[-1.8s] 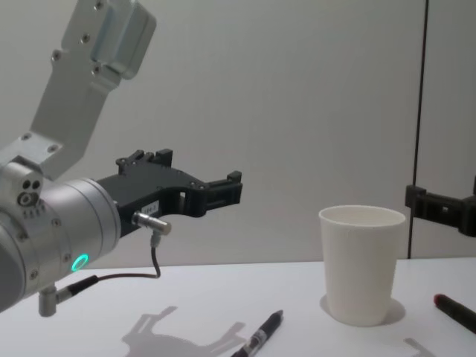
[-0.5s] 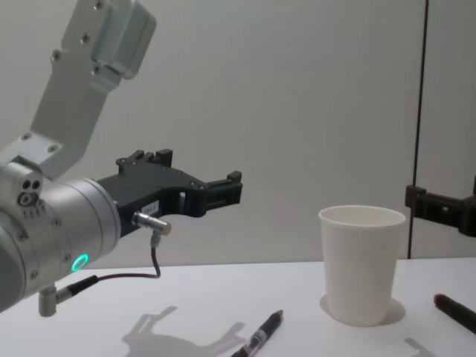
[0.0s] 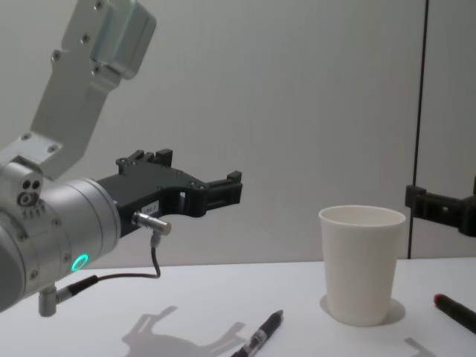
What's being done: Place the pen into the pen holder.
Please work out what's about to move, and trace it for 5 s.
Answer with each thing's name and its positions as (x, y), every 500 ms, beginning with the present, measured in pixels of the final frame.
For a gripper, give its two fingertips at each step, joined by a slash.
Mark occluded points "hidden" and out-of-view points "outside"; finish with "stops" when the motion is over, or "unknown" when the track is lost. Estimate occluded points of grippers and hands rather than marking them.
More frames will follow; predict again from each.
right gripper: (411, 199)/(475, 187) (411, 199)/(475, 187) (401, 222)/(465, 205) (402, 224)/(464, 208) (423, 205)/(474, 196) (437, 223)/(475, 214) (444, 250)/(475, 239) (437, 277)/(475, 265) (435, 300)/(475, 286) (428, 314)/(475, 300) (423, 319)/(474, 308)

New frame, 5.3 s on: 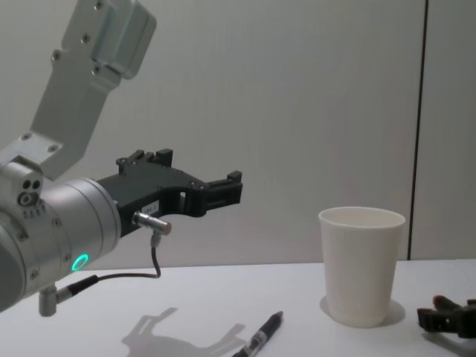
black marker with red ends: (458, 312) (458, 312) (458, 312) (458, 312) (457, 314) (456, 317) (454, 321) (454, 321) (450, 293) (447, 215) (438, 182)
right gripper: (422, 320)/(472, 309) (424, 320)/(468, 311) (426, 319)/(465, 312) (429, 319)/(463, 312) (432, 319)/(461, 313) (437, 319)/(459, 314) (441, 319)/(458, 314) (442, 319)/(457, 315) (430, 286)/(447, 281) (423, 205)/(441, 200) (411, 167)/(429, 161)

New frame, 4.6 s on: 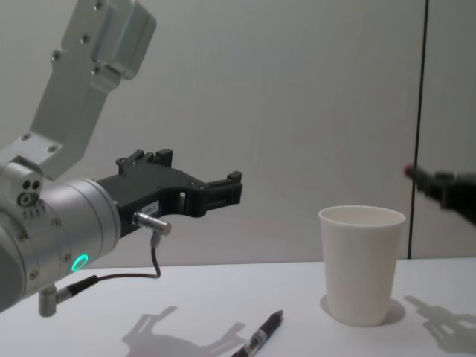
black marker with red ends: (446, 198) (436, 178) (426, 159) (411, 147) (390, 145) (368, 143) (350, 158) (338, 155) (340, 167) (332, 173) (328, 178)
right gripper: (422, 187)/(440, 182) (408, 162)/(426, 156) (395, 137)/(413, 130) (378, 122)/(396, 114) (358, 121)/(375, 113) (337, 120)/(354, 112) (321, 137)/(338, 129) (308, 132)/(325, 125) (310, 144)/(327, 136) (302, 152)/(319, 144) (295, 154)/(313, 145)

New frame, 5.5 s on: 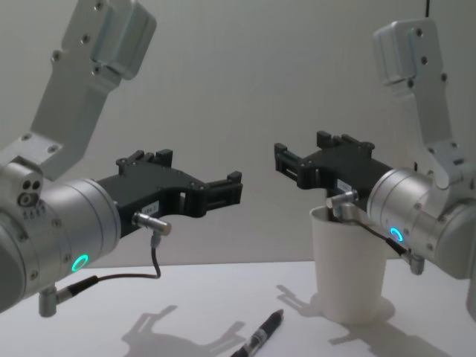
black marker with red ends: (332, 228) (350, 241) stops
left gripper: (167, 163)/(237, 187) (167, 163)/(237, 187) (167, 163)/(237, 187) (167, 163)/(237, 187) (166, 166)/(236, 190) (171, 215)/(241, 245) (180, 272)/(252, 308) (195, 314)/(272, 349) (191, 331)/(269, 356) (193, 340)/(271, 356) (195, 347)/(274, 356)
right gripper: (279, 156)/(322, 143) (272, 160)/(332, 141) (362, 180)/(425, 157) outside outside outside outside outside outside outside outside

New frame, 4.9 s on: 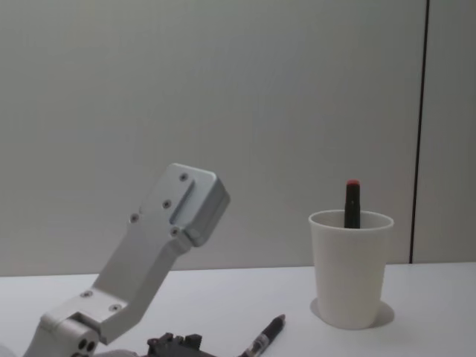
left gripper: (194, 347)/(273, 356) (199, 347)/(278, 356) (205, 336)/(285, 356) (207, 328)/(288, 351) (210, 332)/(290, 354) (209, 342)/(288, 356) (206, 344)/(286, 356) (210, 346)/(286, 356) (221, 350)/(278, 356) (226, 352)/(273, 356) (229, 354)/(269, 356)

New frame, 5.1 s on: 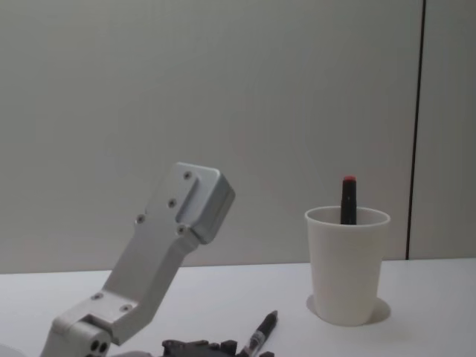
black ballpoint pen: (255, 341) (260, 343) (264, 344) (243, 326) (216, 302) (155, 202) (115, 126) (105, 89) (95, 51) (114, 37) (144, 39)
left gripper: (230, 354)/(268, 356) (233, 356)/(261, 356) (237, 356)/(254, 356) (219, 335)/(238, 338) (198, 308)/(216, 315) (138, 207)/(158, 213) (99, 132)/(119, 138) (88, 95)/(108, 101) (78, 59)/(98, 64) (97, 45)/(116, 50) (126, 45)/(146, 51)
right gripper: outside outside outside outside outside outside outside outside (412, 25)/(472, 60) (385, 19)/(439, 58) (348, 12)/(395, 57)

